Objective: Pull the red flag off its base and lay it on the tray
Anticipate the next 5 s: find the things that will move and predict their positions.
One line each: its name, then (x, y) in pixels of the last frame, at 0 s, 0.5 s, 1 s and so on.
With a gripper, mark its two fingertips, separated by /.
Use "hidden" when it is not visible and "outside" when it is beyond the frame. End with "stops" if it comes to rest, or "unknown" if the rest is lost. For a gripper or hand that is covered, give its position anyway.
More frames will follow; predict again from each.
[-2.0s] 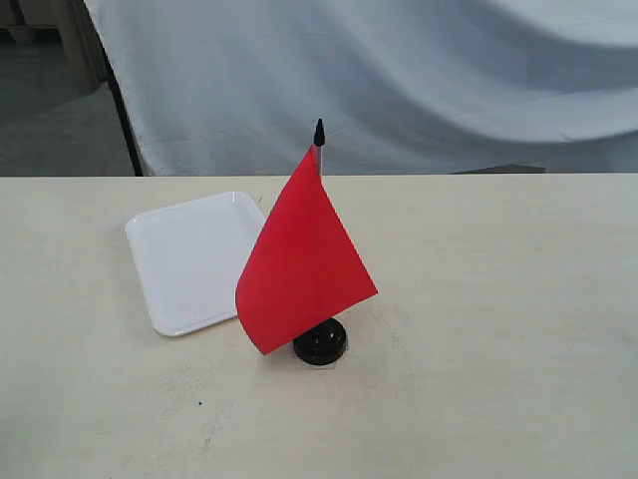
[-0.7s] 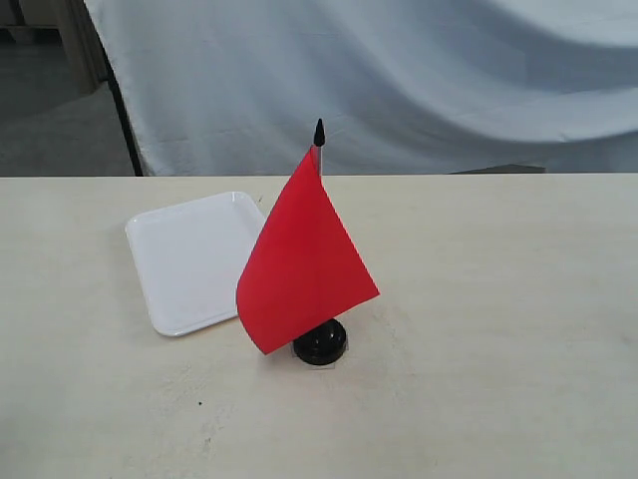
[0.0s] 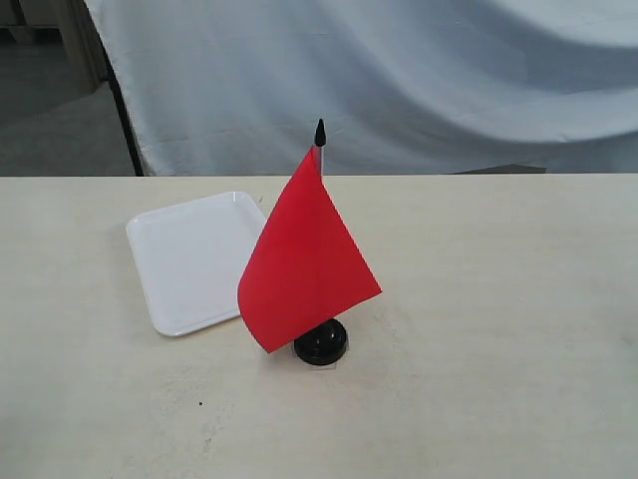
red flag with pole: (305, 255) (305, 255) (305, 255) (305, 255) (305, 255) (300, 248) (291, 193) (271, 151) (238, 218) (240, 242) (241, 259)
robot's right gripper: outside (420, 256)/(421, 256) (352, 300)/(361, 286) (332, 323)/(376, 261) (350, 254)/(410, 212) (278, 277)/(333, 227) (317, 213)/(320, 210) (270, 182)/(274, 180) (250, 229)/(253, 226) (250, 244)/(252, 241) (207, 272)/(253, 223)

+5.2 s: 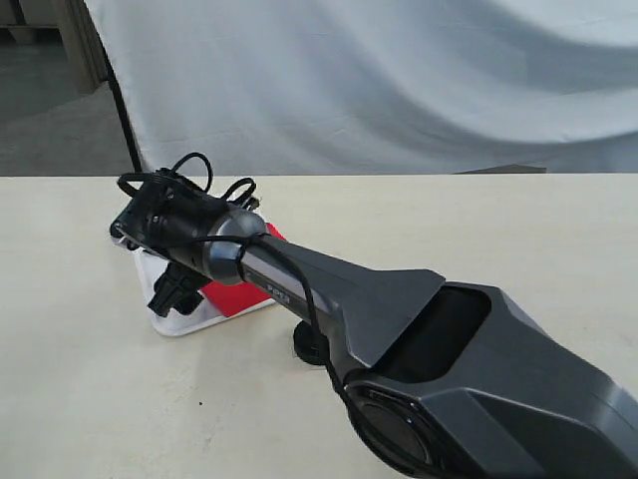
robot's right gripper: (180, 273)/(228, 222) (170, 240)/(173, 238) (231, 288)/(233, 286) (548, 236)/(551, 235) outside outside outside outside outside outside outside

